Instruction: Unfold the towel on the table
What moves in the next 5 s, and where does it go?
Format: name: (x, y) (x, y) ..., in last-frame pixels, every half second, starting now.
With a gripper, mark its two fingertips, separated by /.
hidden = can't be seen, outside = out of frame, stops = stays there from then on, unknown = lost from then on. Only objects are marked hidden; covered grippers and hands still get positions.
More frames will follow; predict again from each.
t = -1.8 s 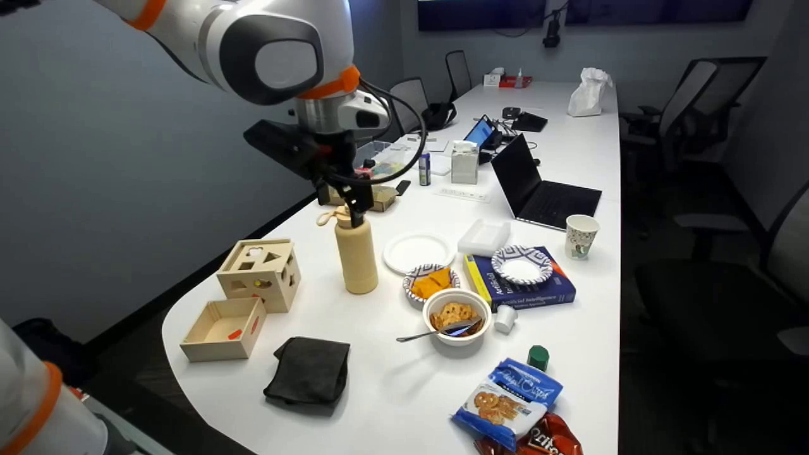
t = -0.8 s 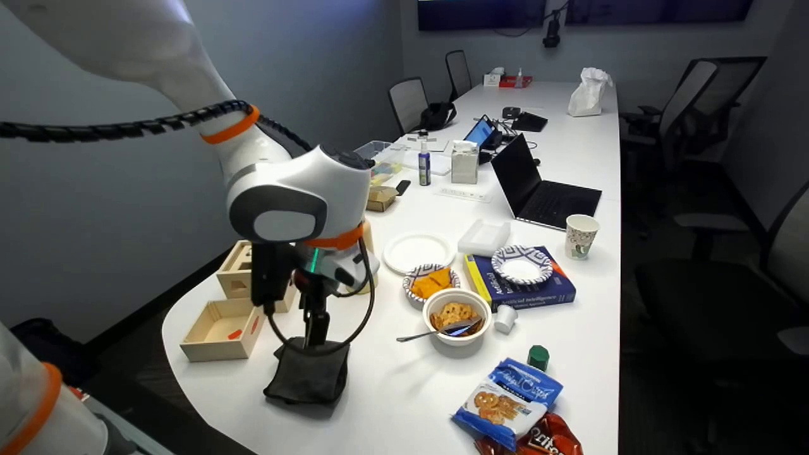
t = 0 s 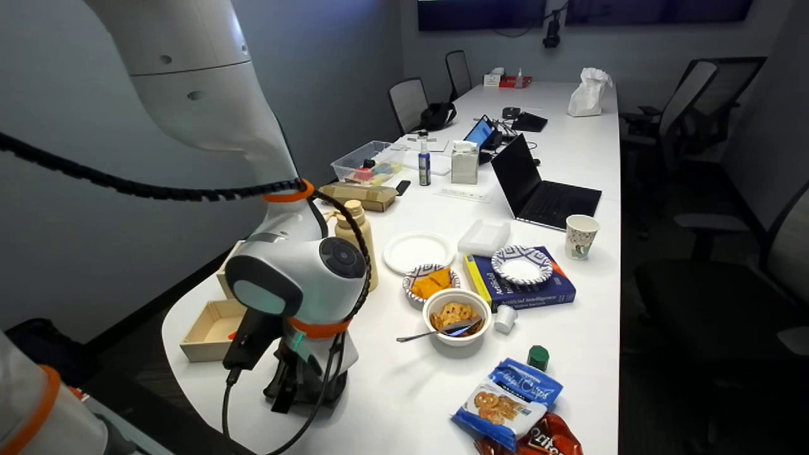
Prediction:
black towel: (308, 372) (308, 372) (308, 372) (309, 372) (309, 373) (311, 368) (314, 361) (316, 346) (316, 335) stops
gripper: (278, 404)/(291, 360) (273, 421)/(288, 374) (282, 410)/(289, 388) (292, 396)/(292, 396) (295, 402)/(295, 401) (300, 370)/(300, 369) (310, 319)/(310, 319) (310, 288)/(310, 287) (309, 277)/(308, 276) (317, 282)/(317, 282) (327, 286)/(321, 278)

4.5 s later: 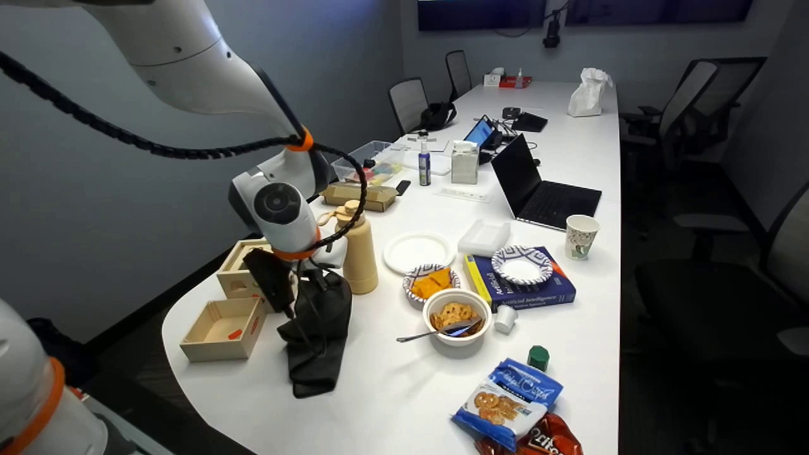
gripper: (318, 282)/(318, 282) (327, 287)/(320, 278) (318, 321)/(300, 297) (303, 351)/(288, 322) (313, 347)/(302, 316) (318, 350)/(308, 320) (315, 342)/(307, 322) (308, 335)/(307, 332) (309, 333)/(309, 333) (323, 319)/(322, 318) (338, 306)/(337, 305)

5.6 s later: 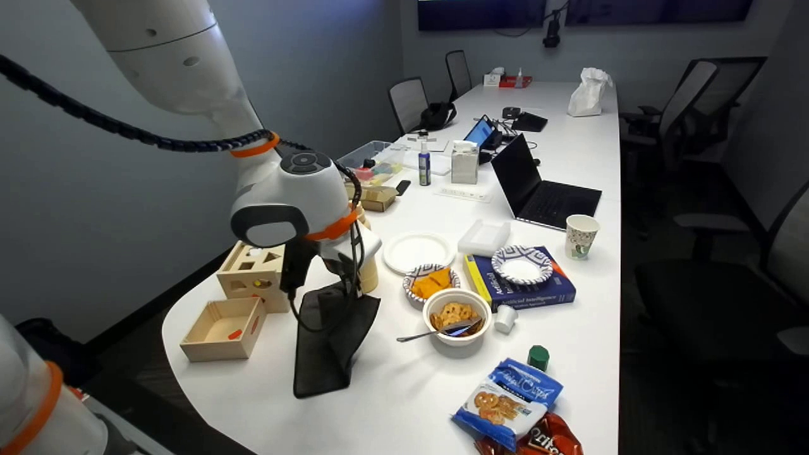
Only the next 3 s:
black towel: (332, 336) (339, 337) (346, 337) (354, 338) (356, 339) stops
gripper: (359, 297)/(359, 296) (374, 288)/(374, 288) (384, 296)/(384, 295) (405, 304)/(405, 303) (411, 321)/(411, 320) (414, 331)/(415, 324) (412, 319)/(414, 292)

